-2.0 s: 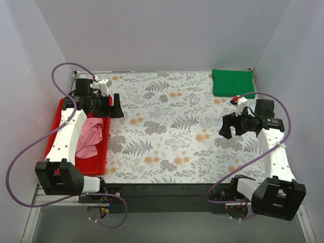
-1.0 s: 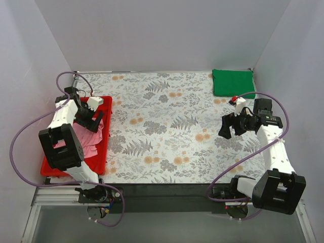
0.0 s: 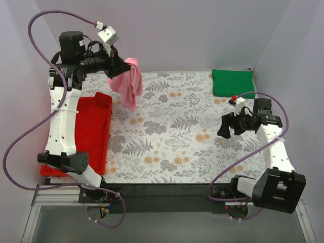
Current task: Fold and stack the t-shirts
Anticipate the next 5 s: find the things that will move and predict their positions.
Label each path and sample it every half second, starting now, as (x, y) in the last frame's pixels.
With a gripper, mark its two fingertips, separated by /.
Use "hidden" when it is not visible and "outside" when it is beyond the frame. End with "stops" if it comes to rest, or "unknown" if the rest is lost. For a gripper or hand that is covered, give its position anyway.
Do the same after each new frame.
pink t-shirt: (127, 83) (191, 142) (194, 149) (194, 149) (194, 149) (190, 149) (181, 148) (176, 150) stops
robot's left gripper: (130, 66)/(130, 67) (129, 96)/(139, 102) (140, 137)/(148, 144) (143, 142)/(153, 148) (148, 140)/(151, 142) (146, 122)/(147, 123) (140, 150)/(140, 151) (135, 151)/(137, 157) (139, 125)/(144, 128) stops
robot's right gripper: (218, 133)/(230, 127) (220, 132)/(232, 125) (221, 140)/(232, 134) (219, 140)/(229, 134) (216, 123)/(226, 118) (218, 124)/(218, 124) (224, 125)/(224, 125) (222, 137)/(226, 131) (222, 122)/(226, 120) (215, 122)/(220, 121) (212, 121)/(212, 121)

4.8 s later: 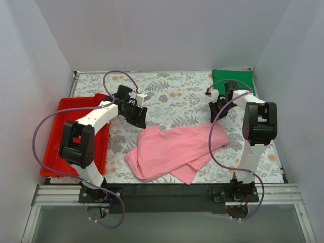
pink t-shirt: (175, 151) (179, 145) (178, 146) (178, 147) (178, 147) (175, 145) (175, 147) (177, 149) stops
robot's left gripper: (141, 125)/(146, 128) (141, 124)/(146, 127) (141, 122)/(146, 124) (142, 126)/(147, 128) (150, 124)/(153, 126) (126, 113)/(127, 113) (128, 136)/(129, 136) (130, 136)/(131, 136) stops
robot's right gripper: (211, 122)/(212, 122) (216, 107)/(216, 107) (214, 112)/(214, 112) (216, 117)/(216, 117) (217, 126)/(217, 126) (226, 125)/(226, 125) (221, 158)/(222, 154) (222, 134)/(226, 132) (222, 136)/(227, 136) (221, 136)/(225, 136) (220, 134)/(220, 134)

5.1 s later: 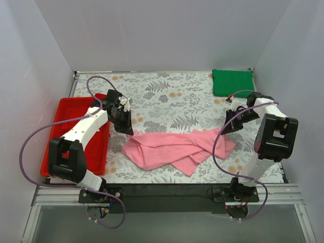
pink t-shirt: (177, 149) (188, 148) (188, 148) (188, 148) (188, 148) (188, 148) (188, 148) (186, 123) (197, 86) (187, 116) (181, 126)
robot's left gripper: (133, 134)/(134, 134) (148, 151)/(155, 155) (155, 134)/(155, 142) (171, 152)/(165, 157) (172, 153)/(165, 158) (167, 160)/(164, 162) (164, 154)/(164, 155) (134, 90)/(135, 91) (116, 66)/(117, 66) (120, 105)/(120, 106) (120, 131)/(121, 131)
robot's right gripper: (221, 133)/(221, 133) (233, 129)/(233, 129) (235, 125)/(235, 125) (233, 125)/(233, 125) (231, 127)/(231, 127) (231, 127)/(231, 127) (231, 127)/(231, 127) (246, 101)/(246, 101) (260, 69)/(260, 69) (239, 118)/(239, 118) (227, 148)/(232, 143)

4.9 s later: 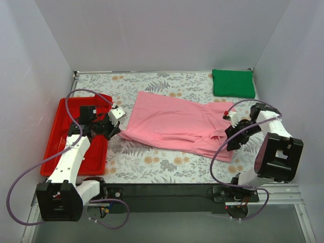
pink t-shirt: (181, 126) (181, 126) (181, 126) (181, 126) (181, 126) (192, 106) (201, 87) (208, 107) (190, 131) (181, 138) (180, 137)
robot's left gripper: (120, 130)/(121, 131) (120, 132)/(121, 132) (120, 132)/(121, 132) (120, 131)/(120, 132) (120, 132)/(121, 132) (120, 90)/(121, 90) (113, 61)/(114, 62) (90, 82)/(92, 84) (103, 78)/(105, 79) (122, 101)/(123, 102) (127, 96)/(127, 96)
robot's right gripper: (227, 150)/(232, 145) (226, 140)/(230, 139) (227, 143)/(230, 143) (226, 144)/(227, 144) (225, 144)/(225, 144) (251, 80)/(251, 80) (283, 50)/(283, 50) outside (287, 49)/(287, 49) (243, 87)/(243, 87) (228, 80)/(228, 80)

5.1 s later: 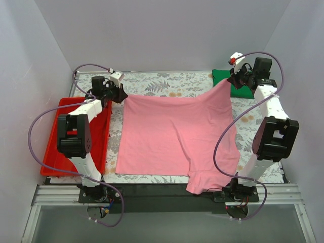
pink t-shirt: (180, 136) (180, 140) (180, 149) stops
robot's left gripper: (127, 95)/(128, 96) (128, 102)/(128, 103) (125, 114)/(125, 115) (123, 118)/(123, 119) (125, 124)/(127, 130) (154, 120)/(156, 126) (178, 120)/(181, 125) (185, 139)/(186, 143) (194, 131)/(195, 136) (201, 132)/(202, 135) (203, 133)/(203, 134)
robot's right gripper: (228, 80)/(228, 80) (230, 89)/(230, 89) (229, 111)/(229, 111) (226, 129)/(226, 129) (224, 142)/(227, 136) (219, 130)/(220, 129) (224, 130)/(226, 129) (226, 132)/(229, 132) (228, 133)/(230, 132) (223, 122)/(225, 121) (223, 126)/(225, 126)

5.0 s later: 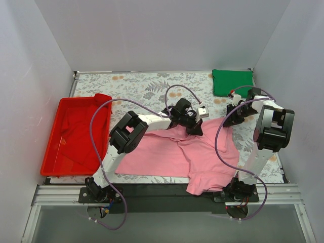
robot's left gripper: (203, 135)/(203, 135) (204, 133)/(205, 136) (204, 128)/(206, 132) (204, 128)/(205, 131) (204, 132)/(205, 133) (203, 142)/(202, 144) (200, 143)/(199, 151) (205, 125)/(206, 134) (205, 133)/(205, 133) (203, 144)/(202, 146) (189, 145)/(188, 150)

